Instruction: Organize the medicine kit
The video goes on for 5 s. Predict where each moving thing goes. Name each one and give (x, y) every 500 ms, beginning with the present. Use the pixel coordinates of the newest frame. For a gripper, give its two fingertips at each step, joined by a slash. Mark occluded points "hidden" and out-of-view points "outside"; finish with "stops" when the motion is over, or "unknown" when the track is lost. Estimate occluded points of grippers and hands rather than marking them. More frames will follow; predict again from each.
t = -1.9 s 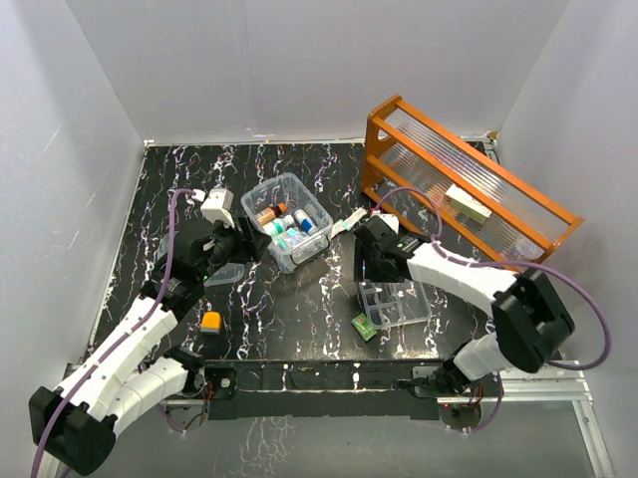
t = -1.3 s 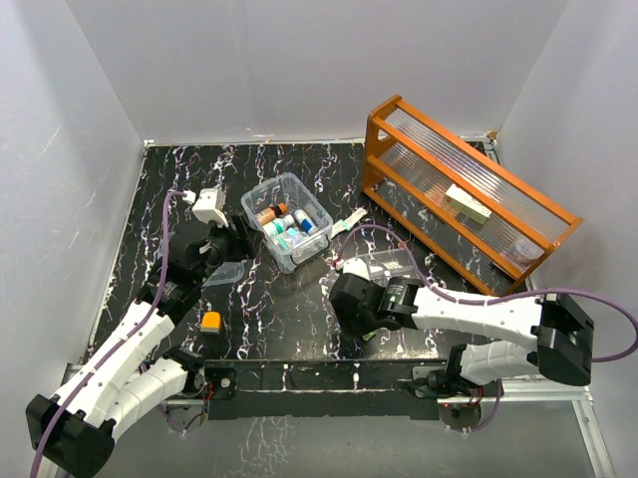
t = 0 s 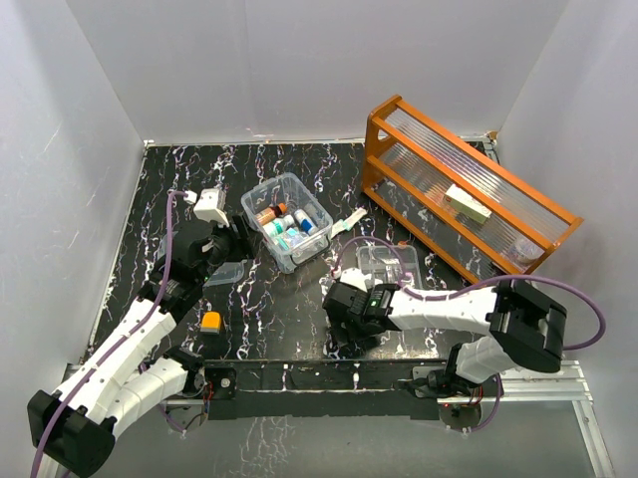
small green box: (351, 330) (348, 329) (346, 329) (344, 329) (343, 329) (341, 327) (352, 306) (377, 285) (402, 290) (403, 294) (404, 297)
robot's right gripper: (342, 338)/(370, 328) (334, 327)/(358, 318) (331, 328)/(358, 319) (334, 334)/(361, 321) (336, 339)/(362, 320) (337, 336)/(357, 319) (338, 319)/(356, 308) (384, 280)/(406, 282) (402, 285)/(424, 292) (397, 285)/(420, 293) (403, 288)/(416, 293)

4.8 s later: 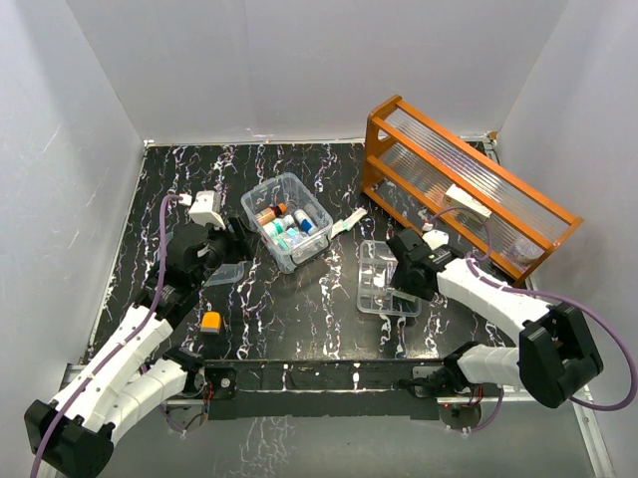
clear divided tray: (390, 278) (390, 278) (390, 278) (385, 280) (377, 285) (370, 290) (365, 297) stops
small green box: (404, 297) (404, 298) (404, 298) (399, 301) (392, 306) (385, 311) (382, 316) stops
robot's right gripper: (400, 286)/(417, 293) (403, 297)/(415, 301) (376, 272)/(403, 278) (381, 276)/(392, 277) (379, 281)/(387, 282) (362, 302)/(370, 301) (366, 253)/(386, 256) (342, 220)/(356, 226) (334, 231)/(348, 239) (333, 230)/(336, 232) (344, 231)/(346, 232)

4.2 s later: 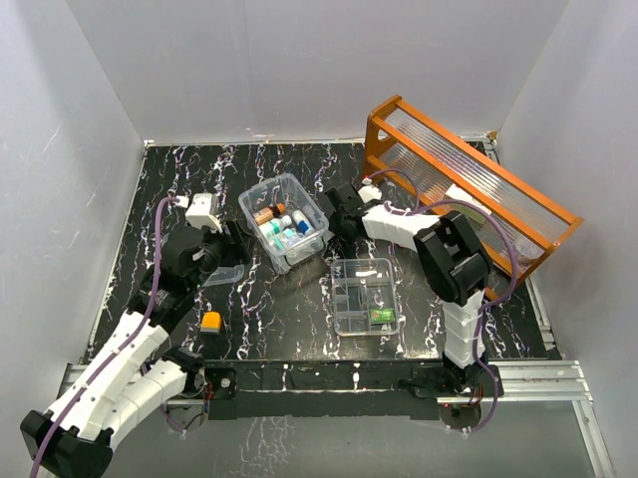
white and teal sachet: (337, 230) (337, 232) (349, 228) (363, 245) (365, 259) (365, 266) (363, 268) stops
robot's left gripper: (234, 236)/(255, 236) (234, 233)/(256, 233) (237, 221)/(258, 221) (231, 228)/(252, 227) (228, 219)/(250, 218) stops
robot's right gripper: (331, 229)/(341, 235) (335, 230)/(337, 231) (354, 221)/(356, 222) (371, 244)/(373, 246) (373, 257)/(375, 259) (372, 264)/(374, 266) (371, 264)/(373, 268) (374, 254)/(381, 263) (364, 249)/(373, 253) (364, 250)/(377, 256) (360, 237)/(375, 243)

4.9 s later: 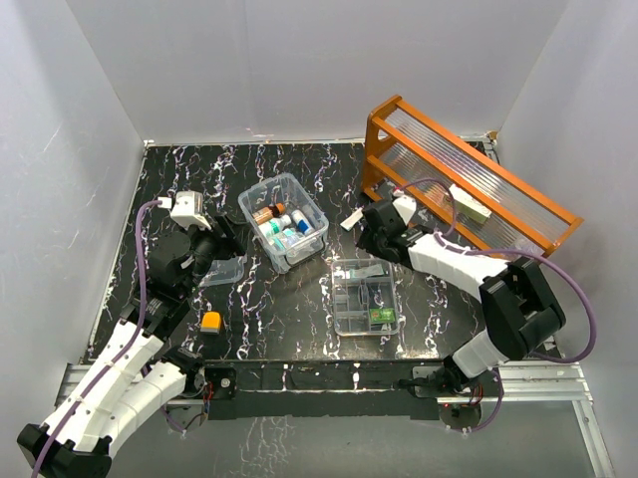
white bandage packet: (353, 218) (353, 218) (352, 219) (352, 219) hidden (358, 222) (363, 226) (366, 230) (366, 232) (367, 243) (369, 260)
robot's left gripper: (226, 223)/(249, 222) (226, 223)/(248, 222) (226, 223)/(249, 222) (226, 223)/(249, 222) (226, 223)/(249, 222) (231, 224)/(253, 224) (265, 228)/(284, 232) (330, 247)/(348, 248) (351, 237)/(360, 236) (354, 246)/(355, 246) (359, 270)/(360, 271)
robot's right gripper: (362, 242)/(377, 249) (352, 223)/(364, 228) (355, 219)/(365, 224) (352, 212)/(364, 218) (358, 217)/(360, 218) (363, 217)/(365, 218) (373, 227)/(375, 229) (371, 227)/(372, 229) (370, 229)/(371, 231) (369, 228)/(380, 244) (401, 235)/(416, 250)

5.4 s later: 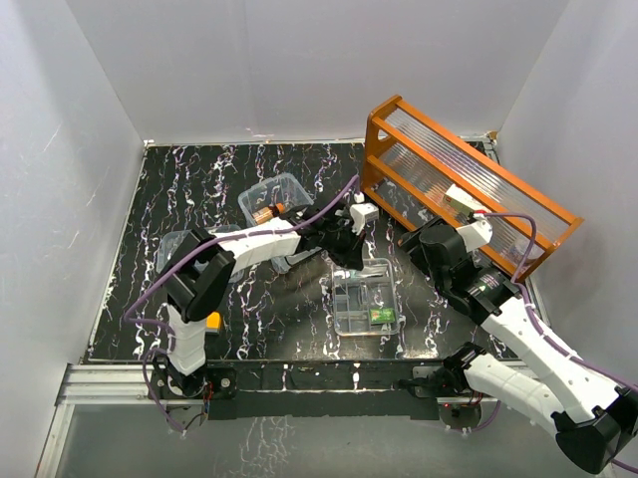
robot's left gripper: (362, 268)/(363, 269) (354, 265)/(361, 271) (343, 233)/(355, 241) (253, 225)/(276, 231) (238, 226)/(264, 231) (237, 226)/(263, 230) (238, 226)/(264, 231) (238, 226)/(264, 231) (238, 226)/(264, 231) (233, 227)/(259, 231) (233, 226)/(259, 230)
robot's right gripper: (405, 236)/(420, 251) (405, 237)/(420, 251) (392, 240)/(409, 252) (392, 249)/(410, 256) (387, 238)/(406, 245) (395, 240)/(411, 248) (398, 239)/(406, 243) (390, 241)/(398, 244) (370, 240)/(379, 242) (351, 276)/(360, 276) (342, 286)/(351, 285)

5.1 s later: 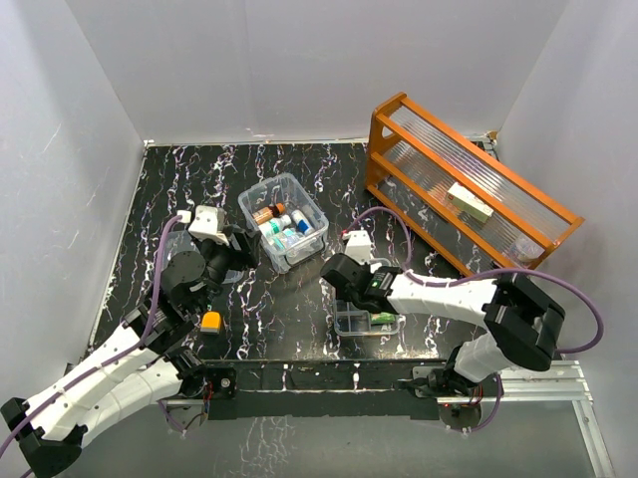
clear divided tray: (365, 297) (365, 297) (365, 297) (365, 297) (365, 297) (365, 296) (367, 295) (371, 296) (374, 293) (377, 281) (379, 273)
small green box: (382, 316) (382, 316) (382, 316) (382, 316) (382, 316) (382, 315) (383, 314) (388, 314) (391, 311) (396, 301) (399, 293)
small round copper tin: hidden hidden hidden hidden (340, 290) (340, 289) (343, 288) (347, 288) (349, 285) (351, 273) (353, 265)
clear bin of medicine bottles: (283, 222) (283, 222) (283, 222) (283, 222) (283, 222) (283, 222) (283, 222) (284, 222) (287, 225) (294, 232) (299, 237)
robot's left gripper: (233, 226)/(259, 230) (234, 226)/(259, 229) (234, 226)/(260, 230) (234, 226)/(260, 230) (235, 226)/(260, 230) (236, 227)/(262, 230) (238, 233)/(270, 233) (238, 231)/(262, 222) (256, 232)/(264, 229) (265, 237)/(270, 236) (274, 242)/(280, 241)
robot's right gripper: (341, 286)/(351, 285) (336, 284)/(346, 283) (335, 285)/(346, 284) (339, 276)/(353, 276) (358, 288)/(372, 290) (359, 295)/(371, 296) (362, 293)/(370, 293) (365, 293)/(373, 293) (370, 293)/(378, 292) (371, 279)/(380, 279) (375, 264)/(385, 264)

